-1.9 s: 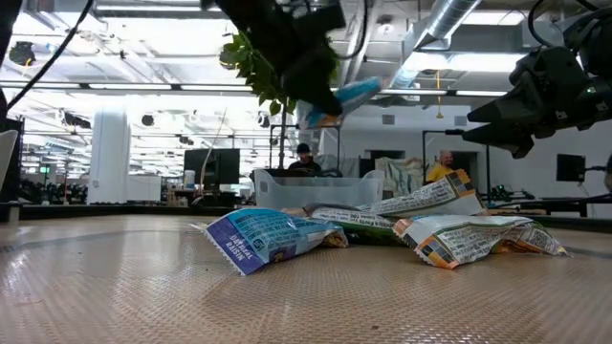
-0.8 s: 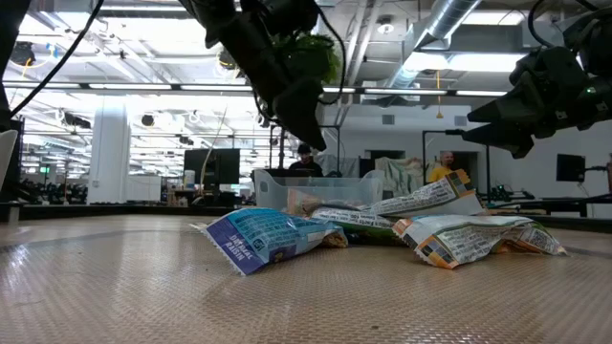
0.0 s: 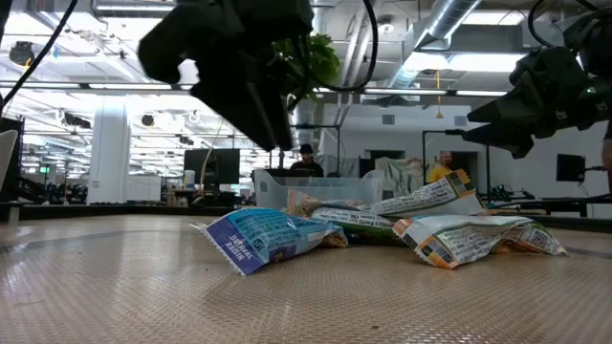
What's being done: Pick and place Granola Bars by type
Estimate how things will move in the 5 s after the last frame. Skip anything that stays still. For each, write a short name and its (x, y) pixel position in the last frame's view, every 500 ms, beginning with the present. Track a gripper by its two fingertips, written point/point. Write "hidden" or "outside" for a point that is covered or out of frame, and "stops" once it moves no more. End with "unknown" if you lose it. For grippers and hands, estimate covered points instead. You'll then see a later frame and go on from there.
yellow and purple granola bar: (308, 220) (308, 220) (306, 219) (292, 190) (299, 106) (339, 47) (343, 53) (348, 59) (351, 56) (356, 56) (361, 61)
white granola bar with orange ends: (421, 204) (421, 204) (421, 204) (431, 200) (450, 198) (453, 204) stops
green, white and blue granola bar: (368, 226) (368, 226) (368, 226) (373, 211) (377, 203) (372, 223) stops
robot's left gripper: (292, 150)/(277, 150) (292, 211)/(278, 218) (296, 232)/(285, 240) (281, 229)/(281, 230) (288, 105)/(288, 104) (368, 29)/(369, 27) (363, 51)/(364, 49) (350, 64)/(350, 64) (352, 60)/(352, 59) (353, 56)/(354, 56) (350, 64)/(353, 63)
robot's right gripper: (466, 121)/(461, 138) (466, 121)/(461, 138) (466, 121)/(461, 138) (466, 121)/(461, 138) (466, 120)/(461, 137) (463, 81)/(459, 114) (456, 37)/(446, 73) (401, 30)/(398, 67) (367, 32)/(367, 67) (366, 48)/(366, 57) (368, 56)/(368, 61)

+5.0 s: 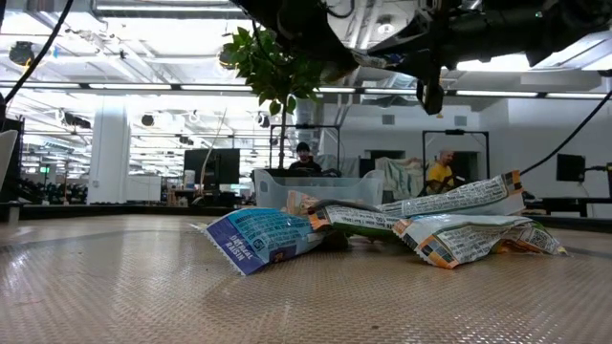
yellow and purple granola bar: (361, 61) (469, 77) (577, 92) hidden hidden hidden hidden hidden hidden hidden hidden
robot's left gripper: (350, 64)/(353, 63) (315, 109)/(317, 109) (310, 114)/(312, 113) (311, 113)/(313, 112) (313, 111)/(315, 110) (313, 111)/(315, 110) (313, 110)/(317, 109) (313, 111)/(315, 108) (302, 119)/(304, 117) stops
robot's right gripper: (368, 56)/(368, 61) (390, 71)/(390, 78) outside/(593, 5) outside outside outside (487, 71)/(477, 103) (485, 138)/(472, 155) (484, 159)/(465, 171) (489, 204)/(473, 210) (474, 206)/(471, 207)

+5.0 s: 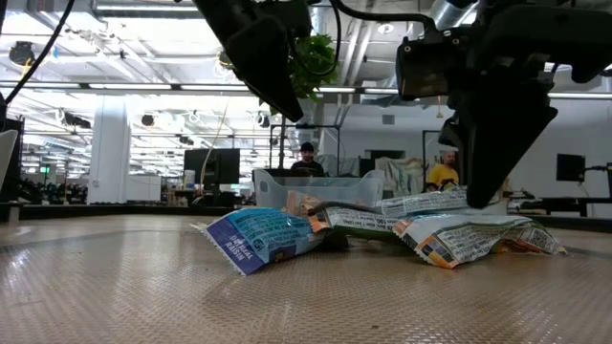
white granola bar with orange ends: (442, 205) (400, 175) (376, 183) (353, 191) (334, 198) stops
blue and purple granola bar: (392, 224) (398, 222) (398, 222) (398, 222) (398, 222) (398, 222) (398, 222) (398, 222) (400, 224) (460, 171) (520, 119)
robot's left gripper: (299, 121)/(302, 119) (293, 80)/(291, 72) (252, 85)/(250, 68) (240, 104)/(237, 88) (242, 101)/(240, 86) (242, 102)/(240, 86) (242, 103)/(239, 87) (239, 107)/(236, 92) (236, 110)/(234, 96) stops
robot's right gripper: (474, 206)/(471, 207) (440, 165)/(438, 167) (365, 128)/(366, 129) (347, 157)/(349, 158) (342, 154)/(347, 159) (358, 97)/(359, 112) (392, 152)/(393, 160) (403, 201)/(404, 207) (406, 236)/(408, 238) (402, 208)/(402, 209) (477, 63)/(475, 71)

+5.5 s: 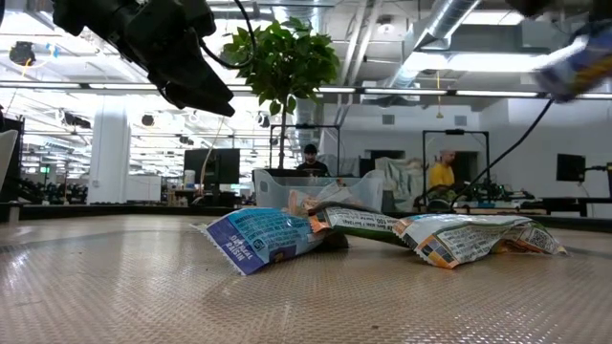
white, orange and green granola bar: (478, 239) (478, 239) (478, 239) (478, 239) (478, 239) (478, 239) (478, 239) (476, 238) (472, 237) (469, 236) (465, 235)
robot's left gripper: (235, 112)/(233, 98) (235, 113)/(233, 99) (229, 120)/(226, 108) (228, 120)/(225, 108) (228, 120)/(226, 108) (227, 122)/(225, 109) (203, 108)/(191, 96) (152, 92)/(124, 67) (124, 95)/(90, 71) (126, 96)/(89, 79) (122, 48)/(73, 24)
robot's right gripper: outside outside outside outside outside/(544, 37) (581, 184)/(538, 193) (532, 217)/(501, 215) (514, 213)/(486, 213) (515, 234)/(487, 231) (491, 235)/(469, 232) (496, 235)/(473, 233)

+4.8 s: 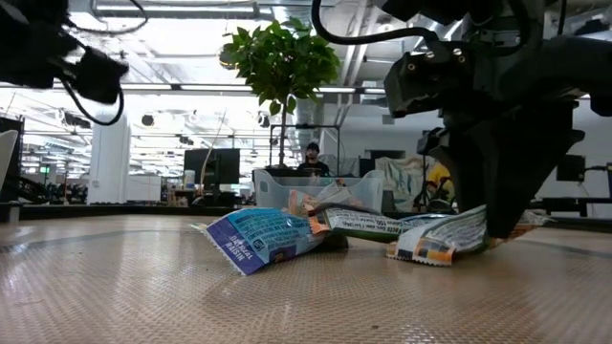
green, white and blue granola bar: (373, 225) (375, 228) (376, 229) (377, 226) (380, 229) (382, 233) stops
white, orange and green granola bar: (466, 235) (464, 234) (463, 233) (462, 229) (450, 196) (360, 130) (313, 109) (318, 157) (314, 190) (311, 200) (311, 200)
robot's left gripper: (126, 72)/(83, 50) (122, 48)/(72, 24) stops
robot's right gripper: (495, 235)/(473, 233) (491, 234)/(470, 233) (487, 233)/(468, 232) (467, 231)/(460, 231) (457, 210)/(456, 210) (368, 130)/(368, 131) (320, 116)/(320, 116) (326, 171)/(326, 171) (321, 181)/(325, 181) (308, 97)/(310, 104) (393, 71)/(371, 85)

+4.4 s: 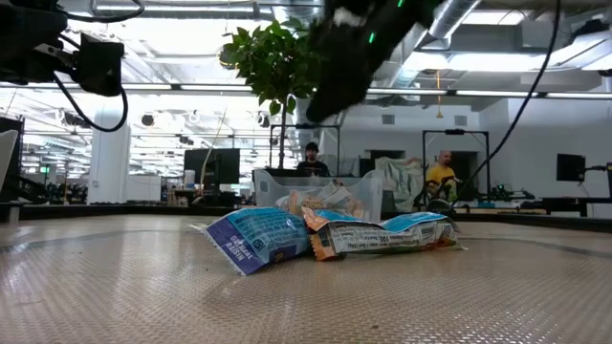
green, white and blue granola bar: (382, 235) (382, 235) (382, 235) (383, 235) (383, 236) (358, 199) (293, 111) (292, 109) (326, 166) (331, 194) (331, 195)
robot's right gripper: (307, 116)/(312, 121) (361, 64)/(346, 78) (436, 148)/(402, 148) (421, 227)/(392, 215) (431, 249)/(407, 239) (397, 213)/(392, 212) (292, 97)/(291, 98) (308, 124)/(309, 124) (345, 162)/(346, 162) (333, 157)/(336, 157) (306, 112)/(296, 112)

